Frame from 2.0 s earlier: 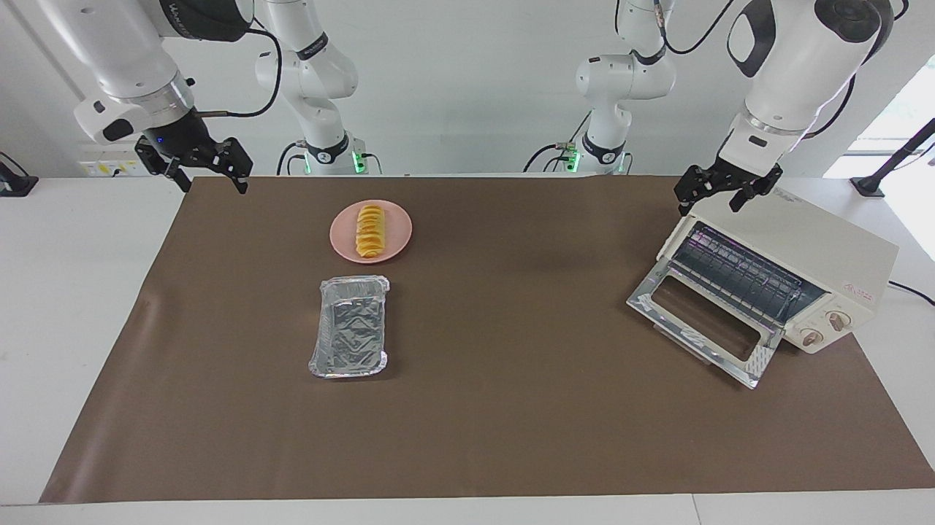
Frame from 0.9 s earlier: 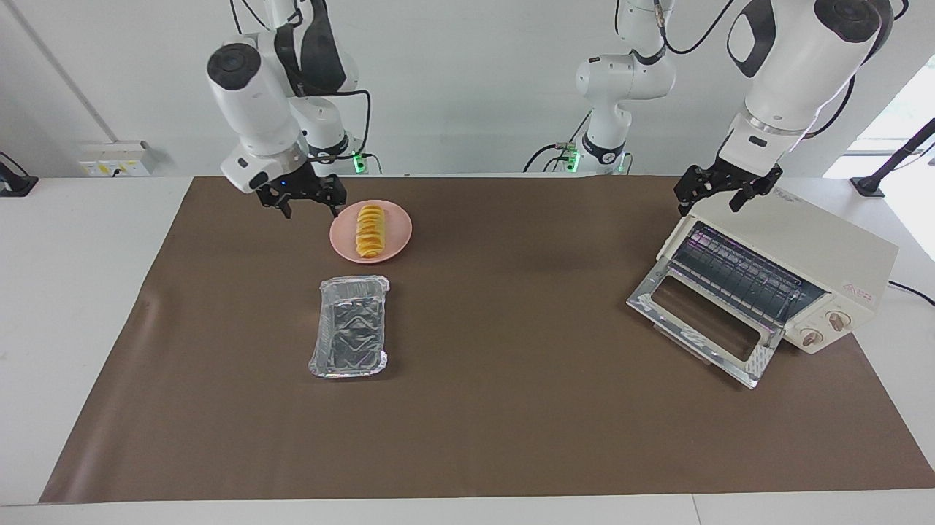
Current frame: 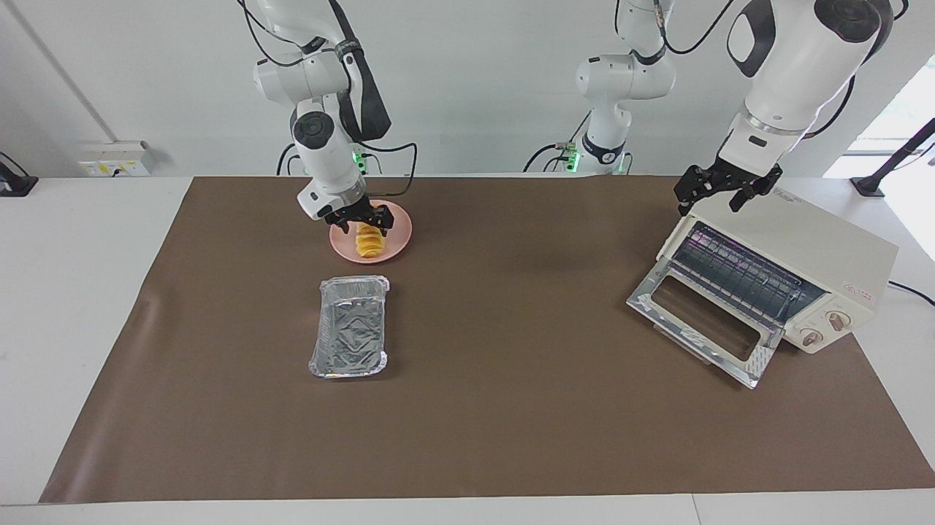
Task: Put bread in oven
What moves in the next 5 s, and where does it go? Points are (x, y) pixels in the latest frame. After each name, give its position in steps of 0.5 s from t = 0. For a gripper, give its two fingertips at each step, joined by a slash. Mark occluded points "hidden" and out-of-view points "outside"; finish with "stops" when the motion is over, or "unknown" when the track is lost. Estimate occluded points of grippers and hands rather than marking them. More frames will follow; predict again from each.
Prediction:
ridged yellow bread loaf: (371, 230) (371, 230) (371, 232) (371, 235) (351, 282) (355, 324) (362, 331) stops
robot's right gripper: (349, 231)/(384, 234) (356, 234)/(385, 236) (370, 236)/(376, 237) (373, 229)/(377, 229) (348, 281)/(352, 281) (352, 328)/(357, 328) (358, 333)/(362, 333) (346, 333)/(371, 331) (312, 326)/(354, 325) (298, 324)/(335, 326) (319, 324)/(331, 324)

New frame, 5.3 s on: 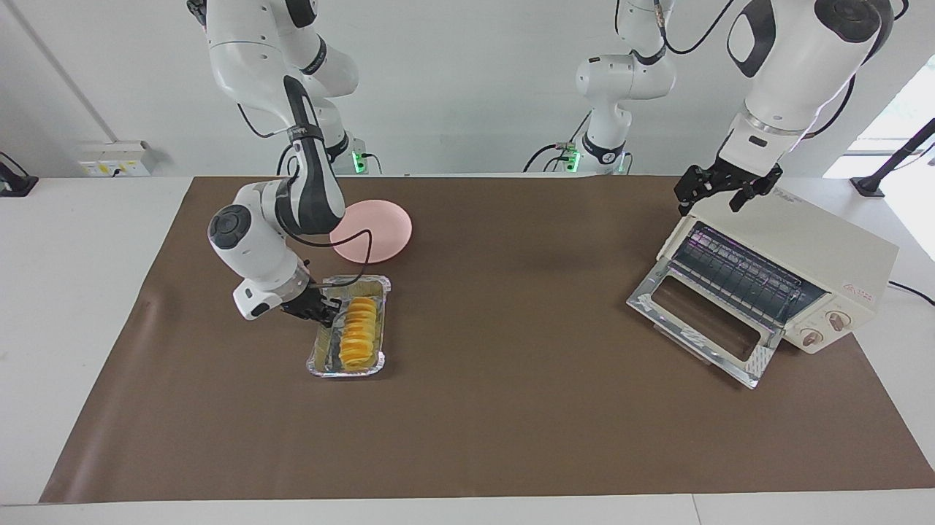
ridged yellow bread loaf: (358, 332) (387, 335) (483, 322) (547, 318) (548, 327) stops
aluminium foil tray: (349, 325) (379, 327) (481, 314) (548, 312) (549, 322) stops
robot's left gripper: (687, 212)/(734, 208) (687, 212)/(734, 208) (687, 212)/(734, 208) (687, 212)/(734, 208) (687, 212)/(734, 208) (684, 209)/(731, 205) (685, 210)/(732, 205) (661, 224)/(709, 219) (547, 283)/(594, 278) (497, 314)/(539, 310) (492, 327)/(530, 323)
robot's right gripper: (328, 324)/(328, 324) (352, 326)/(353, 326) (472, 301)/(473, 301) (515, 313)/(516, 313) (514, 322)/(514, 322) (504, 324)/(517, 323) (466, 310)/(509, 307) (353, 276)/(402, 273) (226, 224)/(279, 220) (188, 199)/(239, 199) (188, 204)/(240, 203)

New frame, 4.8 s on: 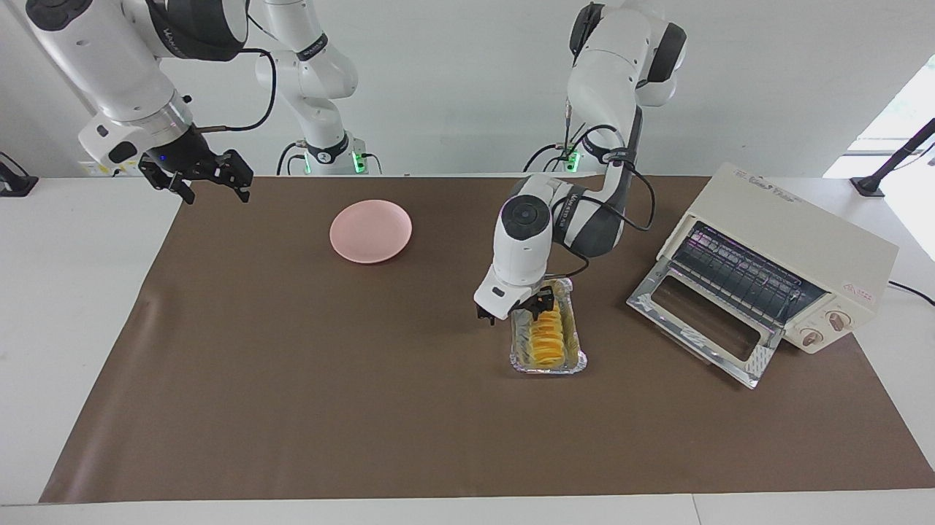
ridged yellow bread loaf: (545, 331) (544, 331) (545, 329) (572, 323) (656, 312) (703, 305) (724, 289) (733, 279) (739, 273) stops
aluminium foil tray: (545, 324) (544, 323) (545, 322) (572, 318) (654, 310) (704, 302) (727, 286) (734, 278) (739, 274) stops
robot's left gripper: (494, 322)/(533, 318) (490, 326)/(525, 321) (505, 323)/(508, 323) (536, 321)/(536, 321) (619, 316)/(620, 316) (677, 318)/(678, 318) (702, 305)/(702, 304) (710, 296)/(710, 296) (720, 287)/(721, 286) stops

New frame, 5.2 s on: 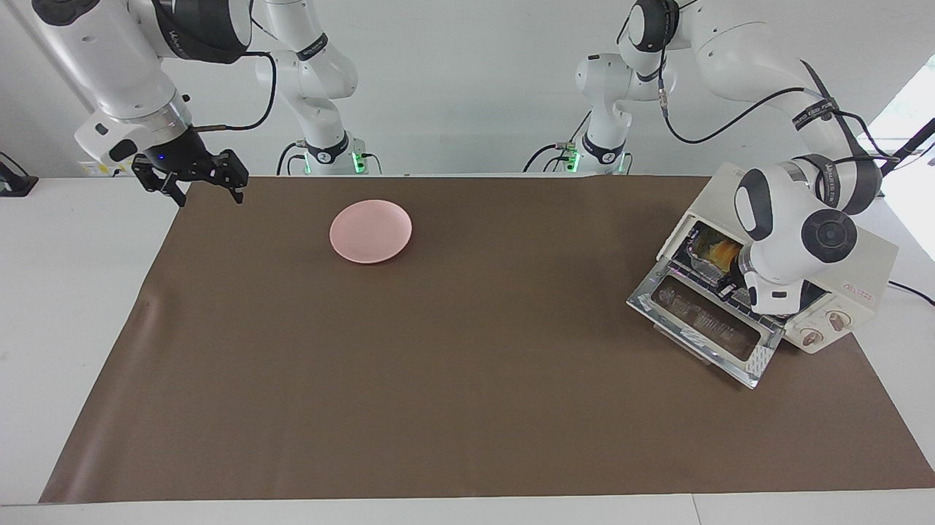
robot's left gripper: (725, 283)/(725, 283) (726, 283)/(726, 283) (722, 290)/(733, 280) (727, 321)/(757, 294) (719, 302)/(758, 282) (704, 239)/(750, 234) (673, 211)/(721, 213) (684, 193)/(733, 197) (682, 190)/(730, 194) (685, 203)/(735, 205) (682, 203)/(731, 206)

